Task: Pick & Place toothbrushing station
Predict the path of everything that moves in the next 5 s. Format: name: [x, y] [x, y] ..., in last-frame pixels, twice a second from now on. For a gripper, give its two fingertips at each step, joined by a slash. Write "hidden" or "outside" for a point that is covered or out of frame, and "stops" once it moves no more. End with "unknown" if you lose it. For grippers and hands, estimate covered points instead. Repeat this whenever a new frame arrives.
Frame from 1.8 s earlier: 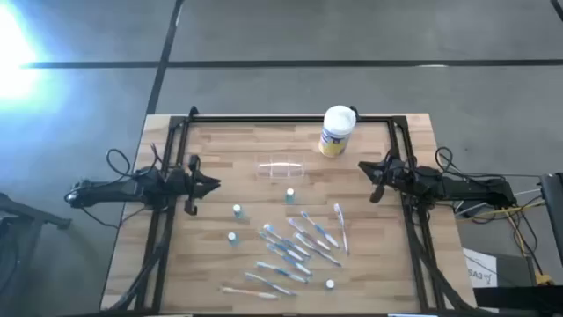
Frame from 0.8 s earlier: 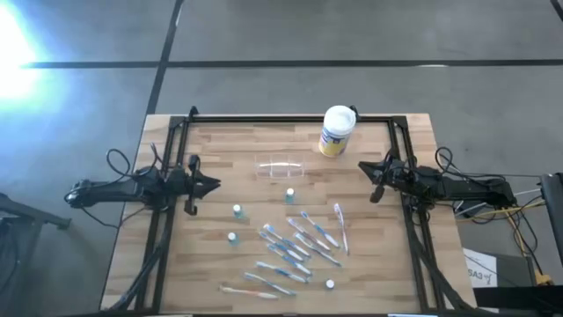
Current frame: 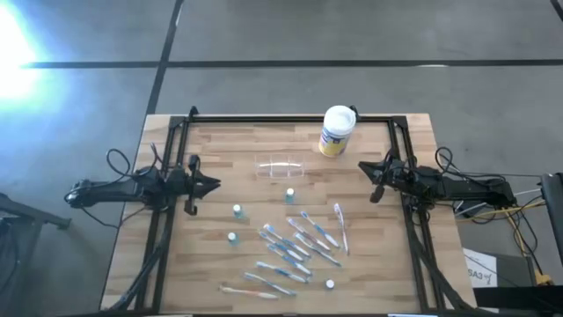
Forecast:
robot's left gripper: [220, 183]/[220, 186] [220, 183]/[220, 186] [220, 183]/[220, 186] [220, 183]/[220, 186] [220, 182]/[220, 186] [216, 176]/[216, 180] [220, 161]/[220, 161] [226, 165]/[226, 165] [234, 177]/[236, 181] [236, 191]/[239, 205] [237, 203]/[241, 215]

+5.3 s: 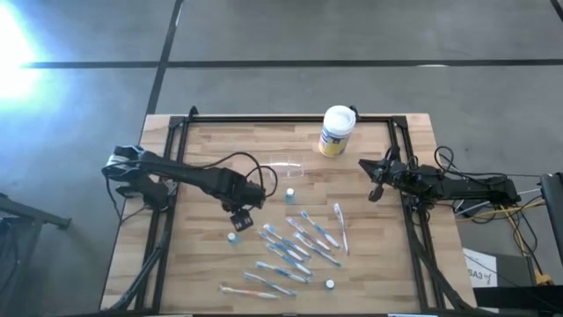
small blue mouthwash bottle: hidden hidden hidden hidden [237, 197] [232, 191] [228, 191] [224, 173] [238, 155] [263, 155] hidden
robot's left gripper: [236, 205]/[242, 217] [237, 205]/[243, 216] [239, 208]/[241, 213] [242, 205]/[244, 211] [234, 194]/[236, 199] [224, 186]/[225, 191] [219, 188]/[220, 192] [215, 170]/[217, 174] [231, 151]/[234, 156] [259, 148]/[260, 154] [272, 148]/[272, 154]

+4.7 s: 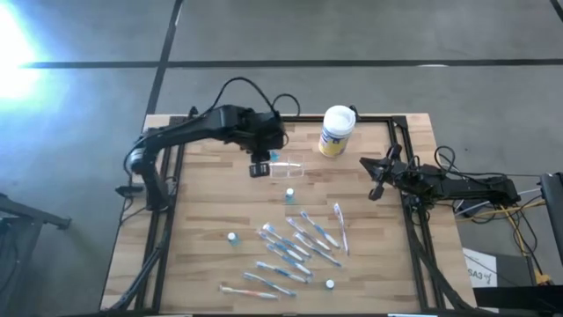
robot's left gripper: [267, 148]/[267, 154] [272, 148]/[271, 154] [274, 152]/[274, 157] [277, 154]/[276, 159] [277, 155]/[275, 160] [276, 159]/[274, 163] [277, 161]/[274, 166] [278, 160]/[275, 167] [278, 158]/[275, 166] [277, 161]/[275, 169] [272, 143]/[272, 145]

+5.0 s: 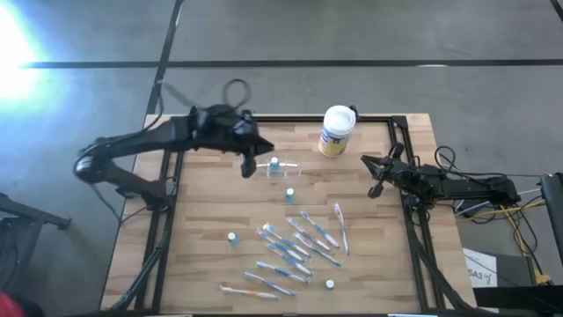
robot's left gripper: [272, 143]/[272, 145] [243, 152]/[243, 153] [234, 163]/[234, 163] [233, 164]/[233, 165] [233, 167]/[234, 168] stops
robot's right gripper: [361, 158]/[362, 157] [361, 158]/[361, 157] [363, 156]/[363, 154] [366, 141]/[366, 141] [343, 132]/[343, 132] [299, 168]/[298, 163] [296, 196]/[289, 188] [294, 201]/[286, 191] stops

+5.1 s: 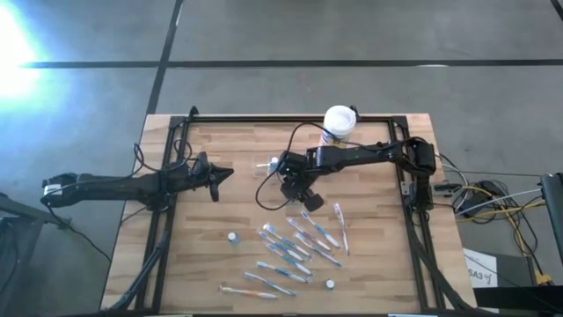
small blue mouthwash bottle: hidden hidden [303, 188] [342, 168] [379, 157] [381, 157] [370, 163] [363, 159] [340, 149] [310, 142] [288, 142]
robot's right gripper: [291, 201]/[286, 194] [292, 199]/[289, 195] [304, 191]/[301, 186] [355, 169]/[352, 162] [393, 157]/[392, 151] [399, 157]/[399, 152] [380, 165]/[379, 160] [375, 167]/[375, 162] [349, 152]/[350, 146] [309, 144]/[308, 138] [288, 142]/[287, 137]

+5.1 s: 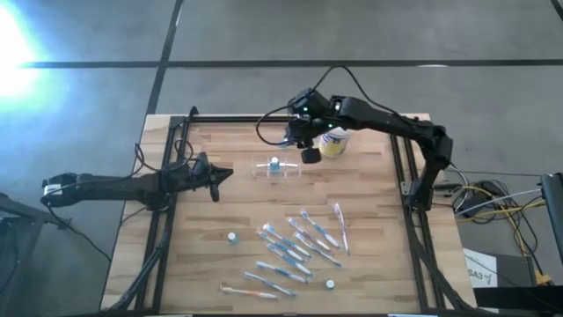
small blue mouthwash bottle: [285, 143] [278, 146] [275, 150] [274, 153] [274, 155] [274, 158] stops
robot's right gripper: [286, 145]/[285, 140] [277, 148]/[275, 144] [273, 152]/[272, 148] [274, 153]/[273, 148] [274, 154]/[273, 150] [273, 158]/[272, 154] [272, 158]/[271, 154] [270, 157]/[269, 153] [267, 158]/[265, 150] [275, 144]/[273, 136] [321, 118]/[321, 114]

